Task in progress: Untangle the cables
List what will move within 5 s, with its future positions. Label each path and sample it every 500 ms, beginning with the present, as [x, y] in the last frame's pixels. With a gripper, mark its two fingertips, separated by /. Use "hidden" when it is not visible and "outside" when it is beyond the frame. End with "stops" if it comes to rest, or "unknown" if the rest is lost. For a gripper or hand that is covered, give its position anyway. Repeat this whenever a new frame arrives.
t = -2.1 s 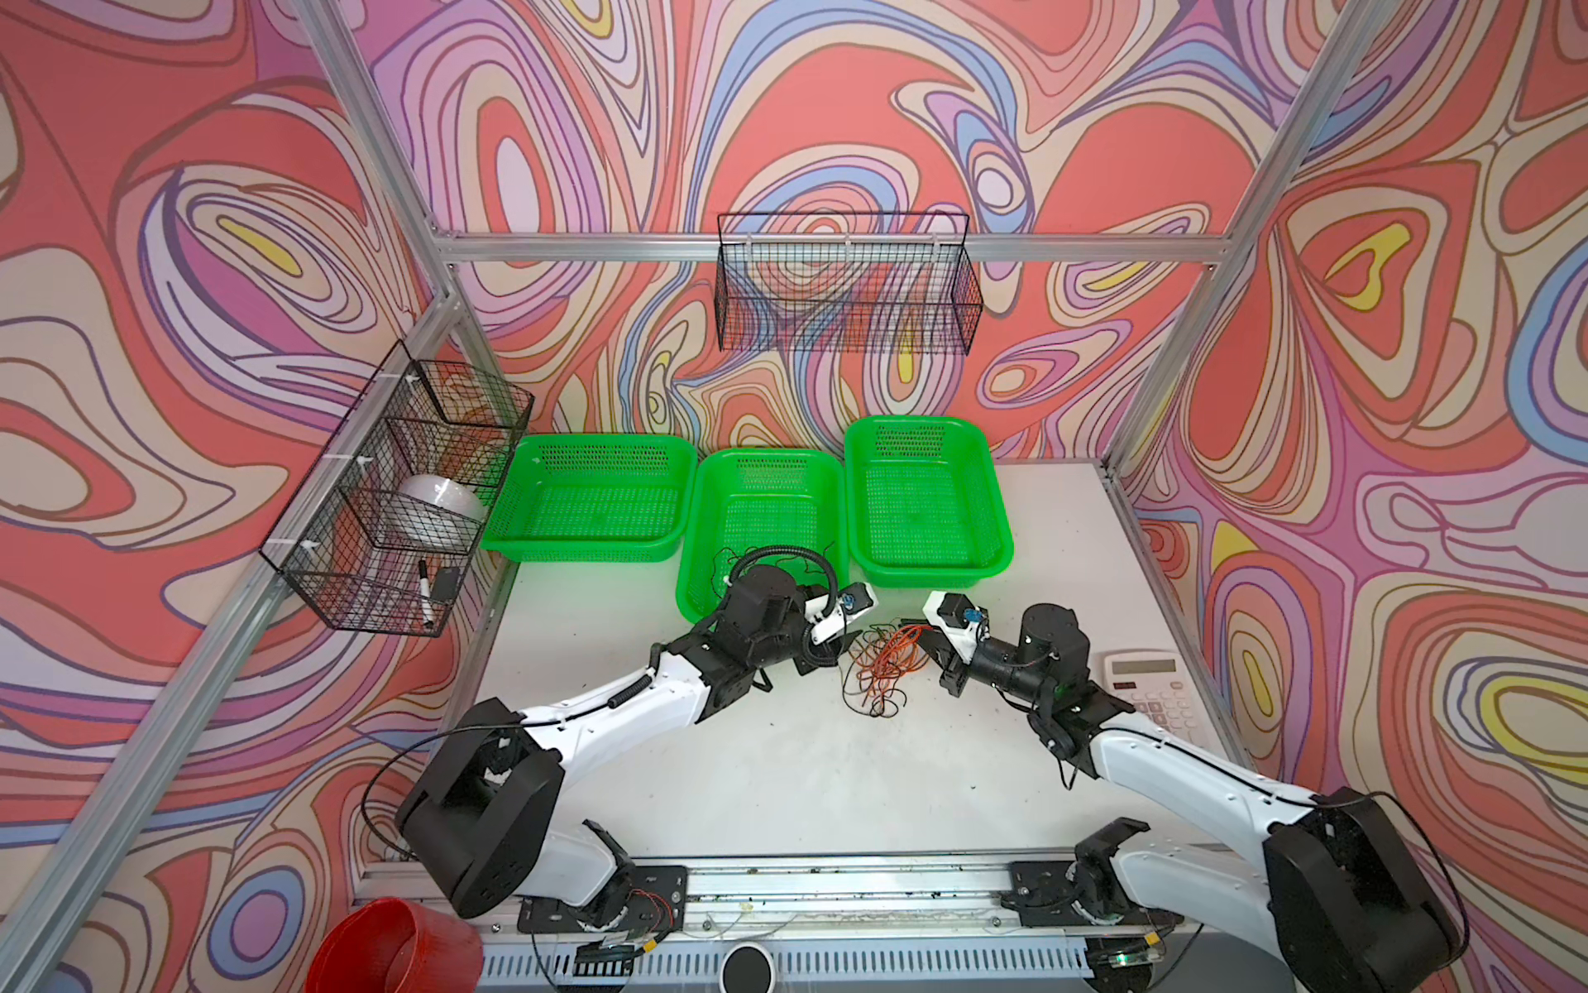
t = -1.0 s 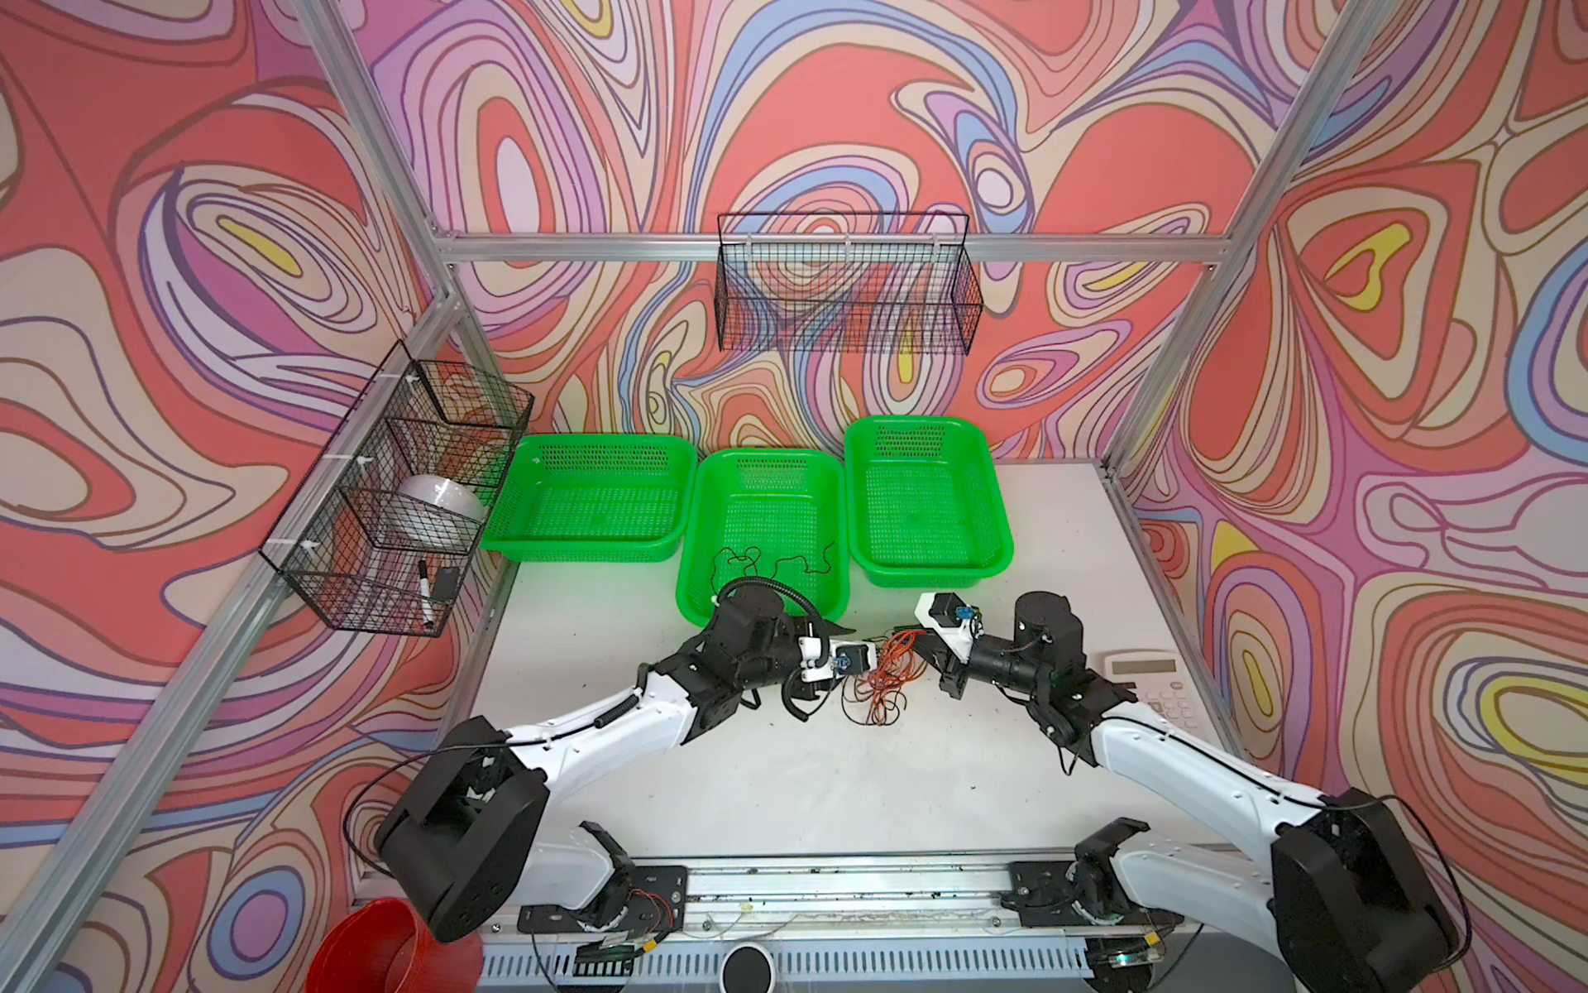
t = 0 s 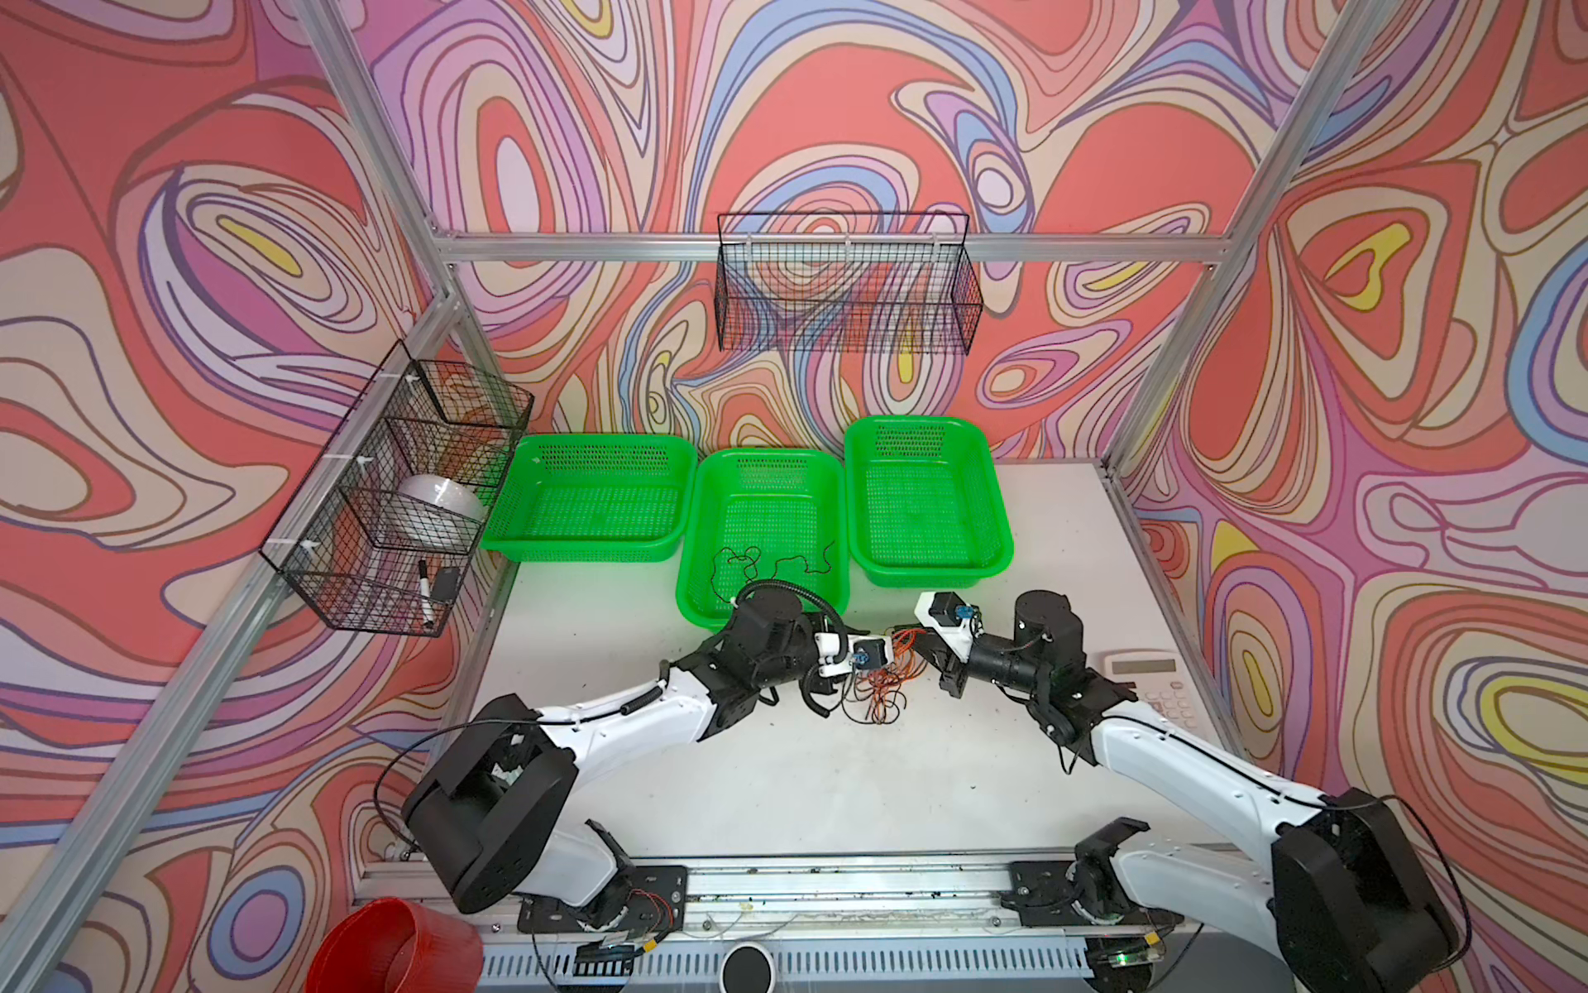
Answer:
orange cable: [893, 665] [895, 664] [915, 642] [933, 639] [939, 642] [916, 662] [896, 676] [894, 680] [907, 671] [921, 665] [921, 663]
robot's left gripper: [867, 633]/[869, 647] [865, 633]/[865, 634] [796, 584]/[796, 585] [746, 554]/[747, 555] [742, 567]/[744, 568] [803, 593]/[803, 594] [833, 596]/[833, 597] [840, 586]/[841, 587] [826, 585]/[827, 586] [842, 638]/[844, 641] [843, 627]/[860, 657]
robot's right gripper: [894, 632]/[894, 632] [896, 629]/[896, 629] [944, 617]/[944, 617] [984, 622]/[984, 622] [1001, 634]/[1001, 634] [967, 622]/[988, 603] [865, 648]/[879, 619] [855, 622]/[855, 622] [916, 588]/[916, 588] stops

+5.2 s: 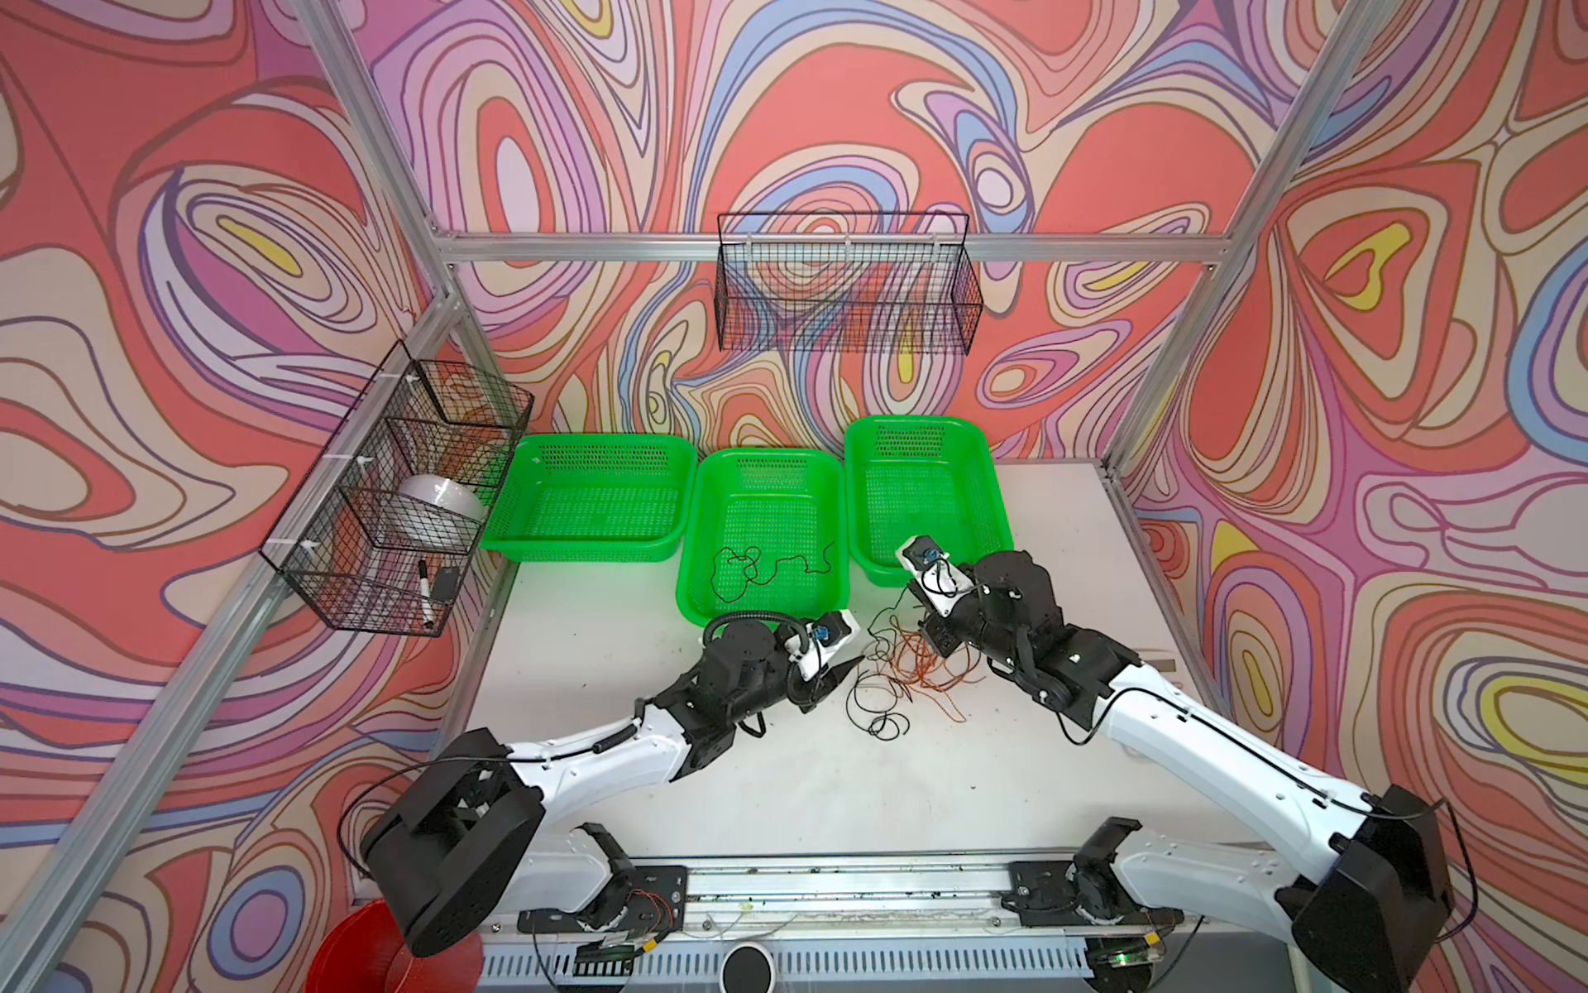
robot's left gripper: [843, 627]/[861, 657] [838, 639]/[859, 667] [855, 635]/[875, 662] [876, 631]/[877, 633] [863, 631]/[864, 632] [863, 648]/[864, 649] [868, 656]/[869, 658] [873, 650]/[873, 651] [873, 645]/[873, 646] [865, 623]/[873, 656] [872, 601]/[886, 631]
robot's right gripper: [910, 585]/[910, 585] [903, 571]/[903, 571] [897, 565]/[897, 565] [917, 543]/[917, 543] [960, 557]/[960, 557] [930, 633]/[948, 612] [891, 625]/[904, 598] [877, 630]/[884, 609] [879, 639]/[884, 622] [894, 605]/[894, 605] [896, 594]/[896, 594]

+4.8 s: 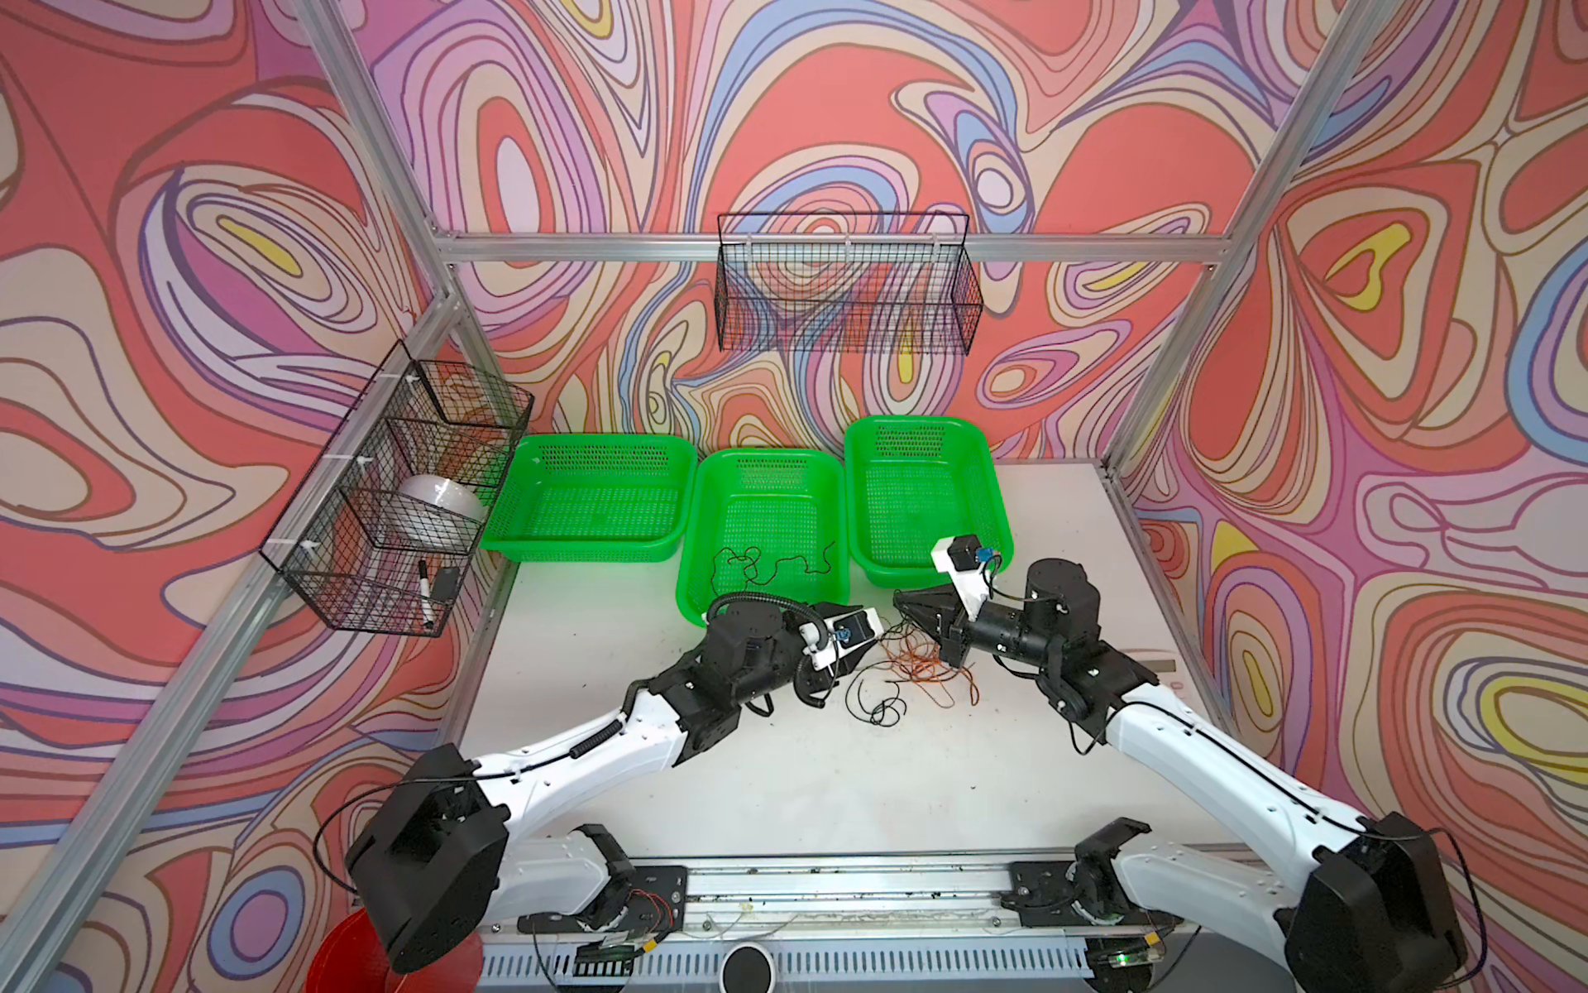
robot's left gripper: [861, 609]/[874, 641] [889, 586]/[906, 614] [906, 590]/[923, 613] [908, 580]/[915, 589] [878, 560]/[880, 561] [865, 583]/[871, 588] [863, 570]/[890, 596] [884, 552]/[914, 579] [908, 549]/[910, 550] [912, 548]/[923, 559] [934, 559]/[935, 560]
robot's right gripper: [895, 599]/[895, 599] [905, 579]/[905, 579] [899, 572]/[899, 572] [906, 569]/[906, 569] [912, 569]/[912, 569] [924, 572]/[924, 572] [927, 558]/[927, 558] [925, 563]/[925, 563] [928, 560]/[928, 560] [926, 559]/[926, 559] [921, 565]/[938, 553]

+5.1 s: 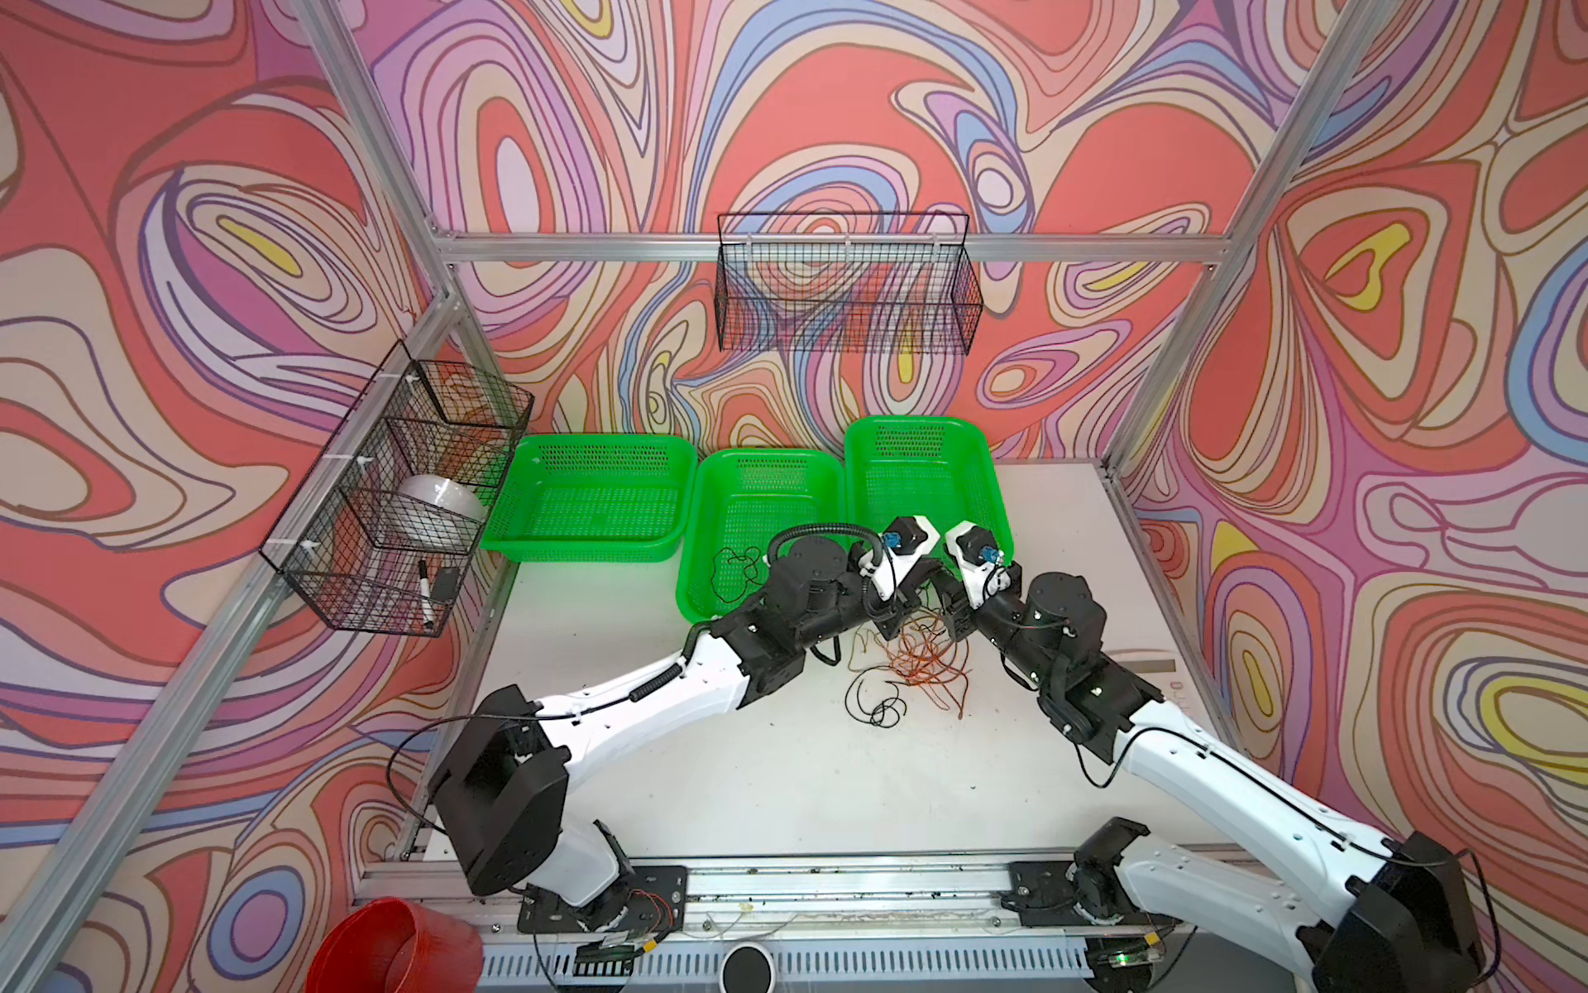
orange cable: [925, 655] [925, 650] [931, 644] [933, 638] [933, 636] [933, 639] [918, 659] [916, 664] [912, 662] [900, 652] [888, 652]
robot's left gripper: [939, 564]/[940, 565] [910, 590]/[911, 591] [885, 584]/[886, 585] [845, 572]/[845, 573] [823, 570]/[824, 571] [843, 573]/[844, 574] [879, 562]/[880, 563] [894, 562]/[895, 563] [894, 557]/[895, 558] [837, 560]/[870, 596] [820, 540]/[855, 574]
robot's right gripper: [924, 561]/[942, 549] [956, 548]/[974, 539] [978, 533]/[998, 522] [969, 549]/[982, 539] [959, 556]/[966, 550] [950, 562]/[958, 553] [929, 595]/[940, 575] [902, 622]/[918, 600] [902, 601]/[902, 601] [902, 576]/[902, 576] [898, 579]/[898, 579]

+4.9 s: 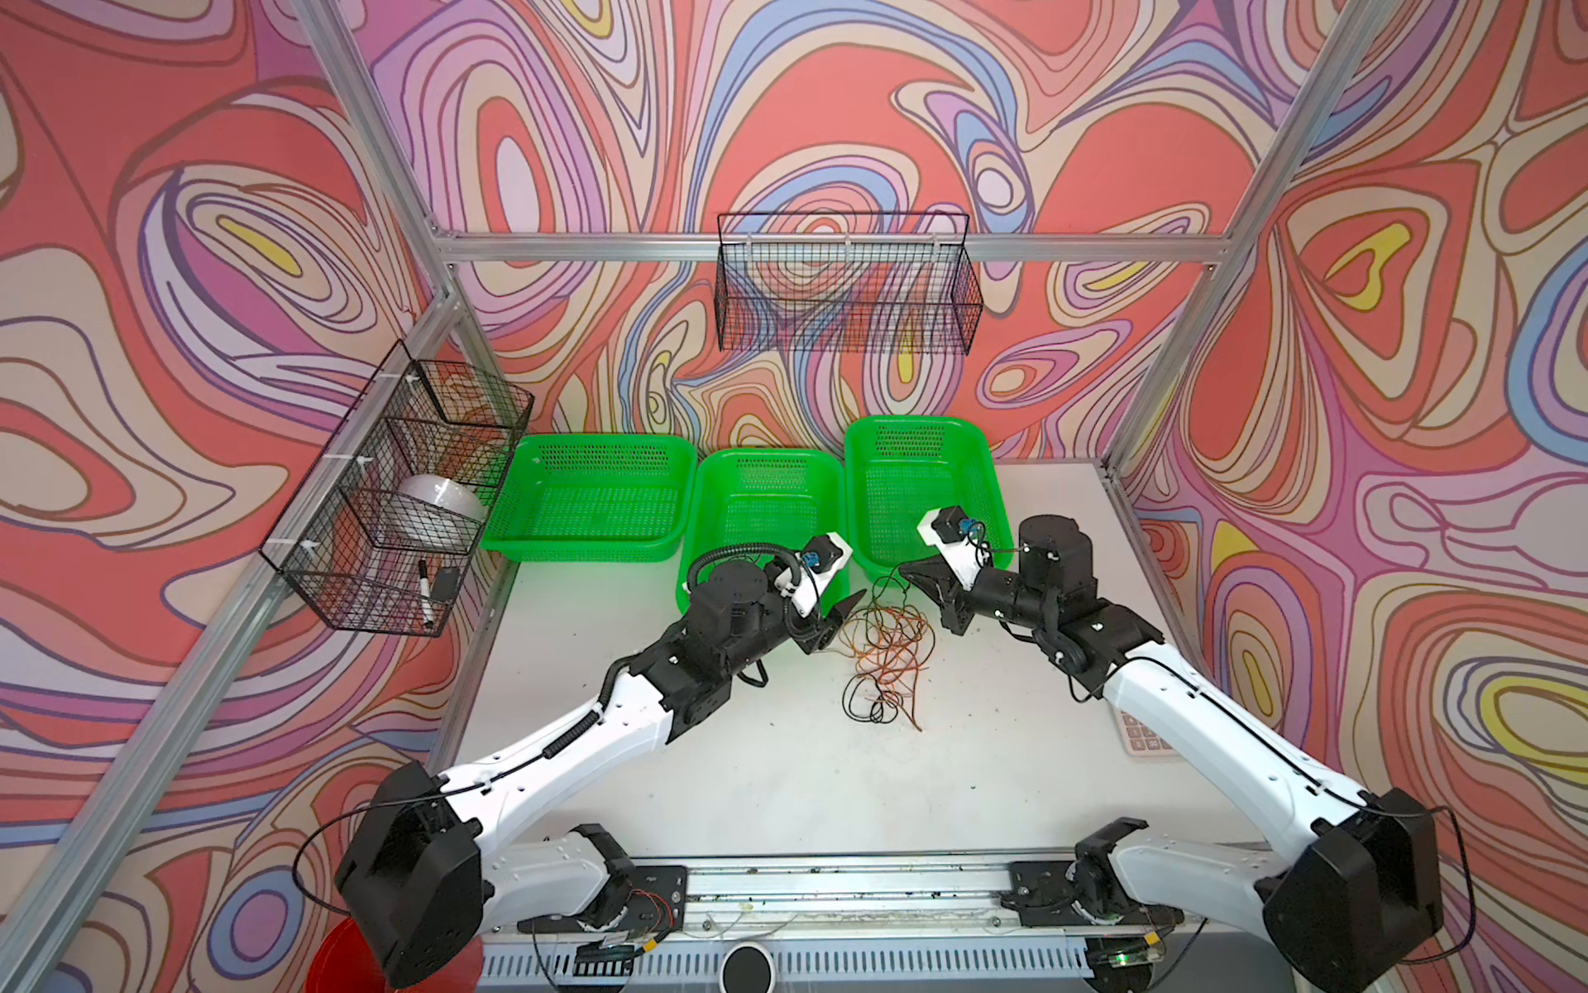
orange cable: [888, 650] [886, 660] [886, 660] [886, 660] [886, 660] [883, 662] [871, 668] stops
black cable: [878, 663] [876, 670] [876, 670] [876, 670] [876, 670] [874, 668] [863, 655] [851, 655] [846, 643] stops
robot's left gripper: [828, 554]/[862, 590] [828, 513]/[862, 545] [869, 540]/[898, 565] [883, 562]/[909, 579] [890, 587]/[915, 601] [903, 581]/[903, 581] [873, 537]/[874, 537] [856, 521]/[857, 522] [866, 502]/[867, 502] [889, 487]/[889, 487] [898, 484]/[899, 485]
robot's right gripper: [900, 570]/[900, 570] [890, 603]/[890, 603] [884, 611]/[884, 611] [878, 618]/[878, 618] [876, 625]/[876, 625] [881, 625]/[881, 625] [891, 632]/[891, 632] [907, 638]/[910, 626] [909, 631]/[925, 606] [879, 586]/[893, 563] [869, 572]/[872, 566]

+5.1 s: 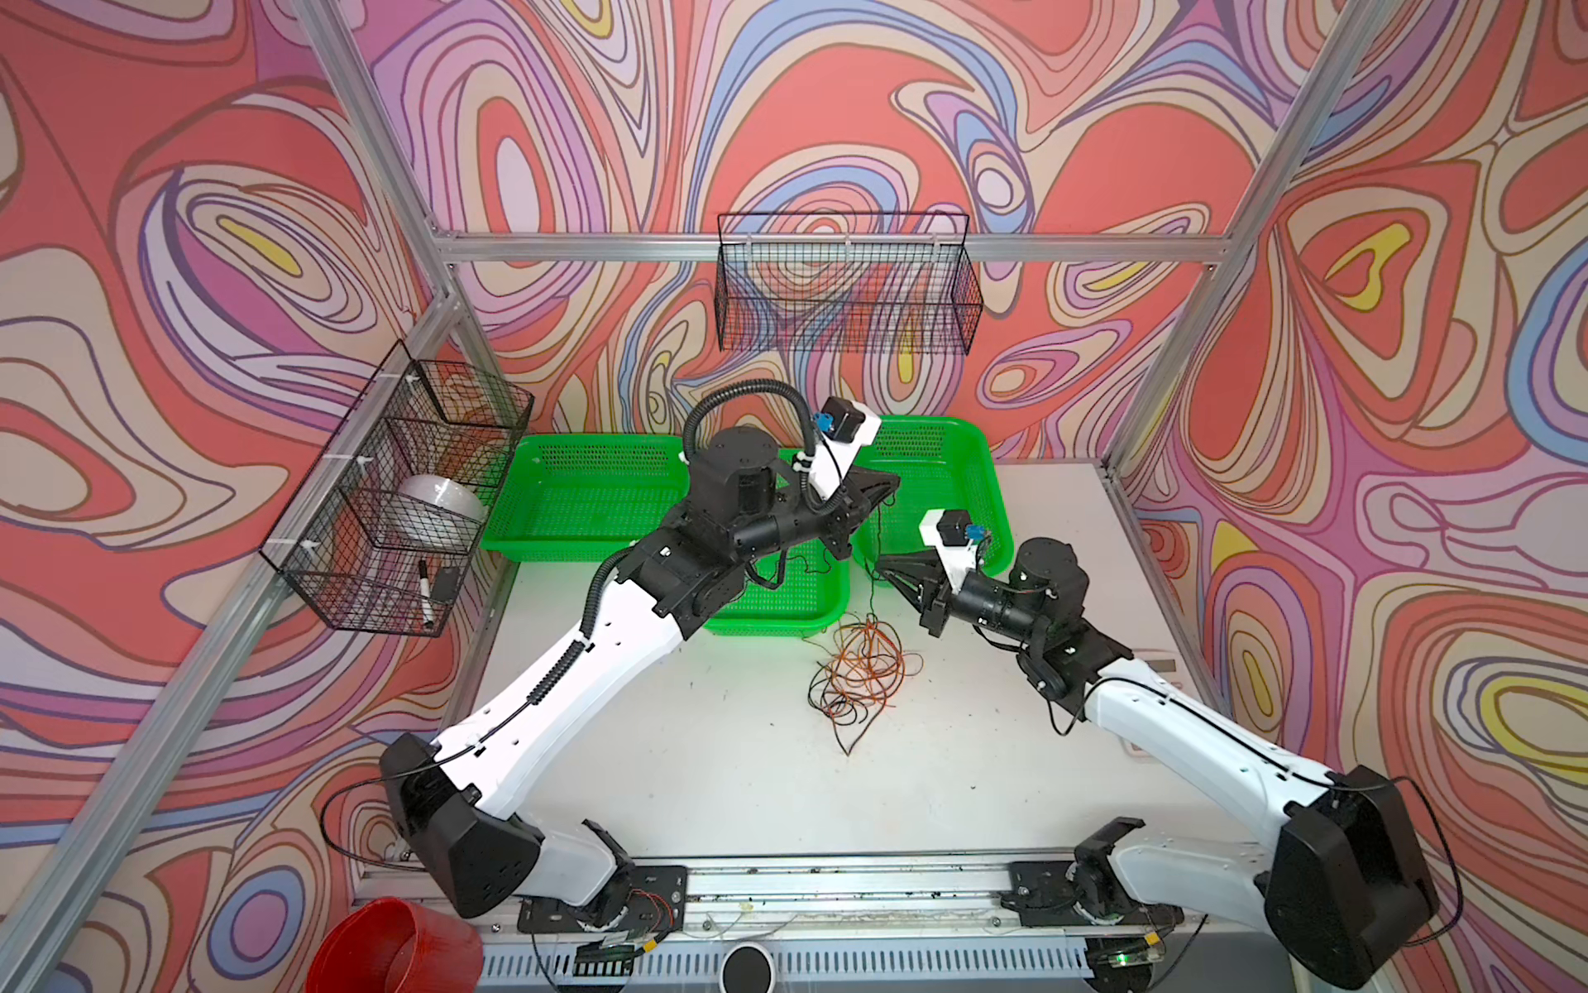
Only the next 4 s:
robot's left gripper: [897, 480]/[898, 481] [891, 450]/[892, 451] [895, 438]/[896, 439] [875, 447]/[876, 448] [807, 524]/[834, 540] [795, 529]/[827, 557] [858, 540]/[884, 558] [869, 561]/[892, 570] [883, 563]/[888, 565]
robot's right gripper: [876, 564]/[878, 561] [898, 572]/[917, 552] [854, 604]/[867, 579] [872, 577]/[872, 577] [881, 587]/[881, 587] stops

